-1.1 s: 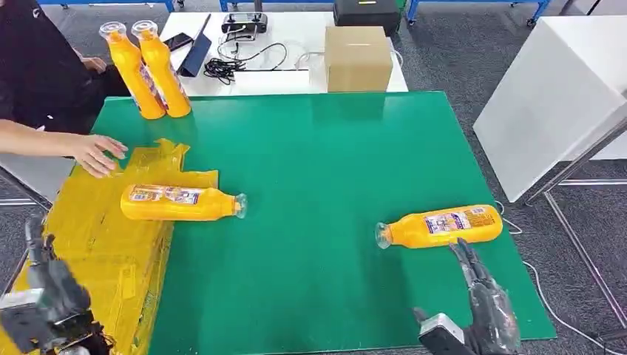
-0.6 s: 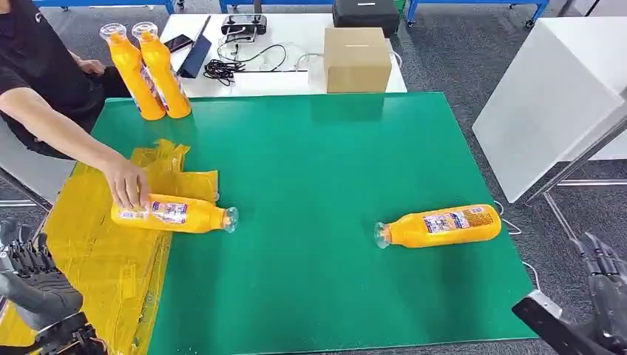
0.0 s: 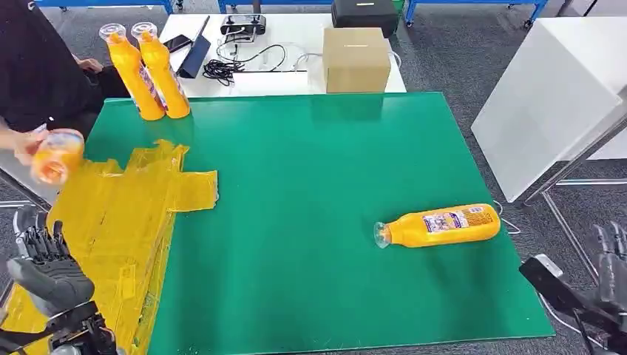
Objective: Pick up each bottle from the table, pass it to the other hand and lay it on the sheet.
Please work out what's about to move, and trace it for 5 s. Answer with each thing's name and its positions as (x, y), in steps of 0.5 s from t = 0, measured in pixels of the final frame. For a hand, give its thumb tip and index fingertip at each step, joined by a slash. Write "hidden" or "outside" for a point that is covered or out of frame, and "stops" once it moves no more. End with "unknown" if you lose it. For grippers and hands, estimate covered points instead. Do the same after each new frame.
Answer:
orange juice bottle: (441, 227) (441, 227) (440, 226) (440, 228) (447, 233) (424, 220) (385, 198) (376, 194) (322, 188) (304, 188) (222, 212)
orange juice bottle: (58, 157) (83, 111) (104, 74) stops
left robot hand: (12, 265)/(20, 212) (23, 252)/(32, 200) (31, 241)/(41, 190) (26, 240)/(39, 189) (32, 237)/(47, 188) (61, 241)/(81, 192) (107, 248)/(132, 199) (138, 252)/(157, 201) (198, 251)/(185, 193) (221, 253)/(193, 191) (216, 244)/(188, 181)
right robot hand: (549, 267)/(599, 228) (499, 250)/(536, 209) (454, 237)/(480, 196) (439, 242)/(461, 206) (451, 247)/(470, 218) (440, 233)/(441, 227) (418, 209)/(385, 237) (409, 203)/(373, 232) (356, 194)/(328, 228) (340, 193)/(315, 229) (271, 212)/(257, 251)
human hand on the left: (47, 135)/(33, 163) (88, 116)/(89, 132) (117, 103)/(127, 110) (100, 111)/(97, 121) (100, 116)/(95, 128) stops

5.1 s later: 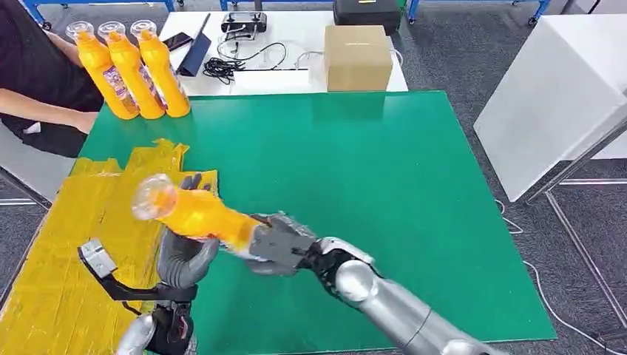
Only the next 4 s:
orange juice bottle: (202, 218) (182, 219) (177, 220) (177, 223) (180, 243) (144, 259) (133, 272) (128, 285) (123, 298)
left robot hand: (214, 241)/(187, 178) (199, 240)/(169, 176) (196, 239)/(168, 190) (197, 243)/(167, 199) (204, 254)/(157, 218) (174, 269)/(162, 228) (170, 266)/(154, 221) (172, 258)/(143, 210) (173, 251)/(132, 198)
right robot hand: (255, 217)/(243, 257) (236, 223)/(220, 262) (230, 226)/(215, 263) (230, 229)/(213, 265) (259, 280)/(261, 207) (308, 268)/(296, 206) (321, 267)/(304, 209) (325, 270)/(307, 213) (329, 272)/(309, 217)

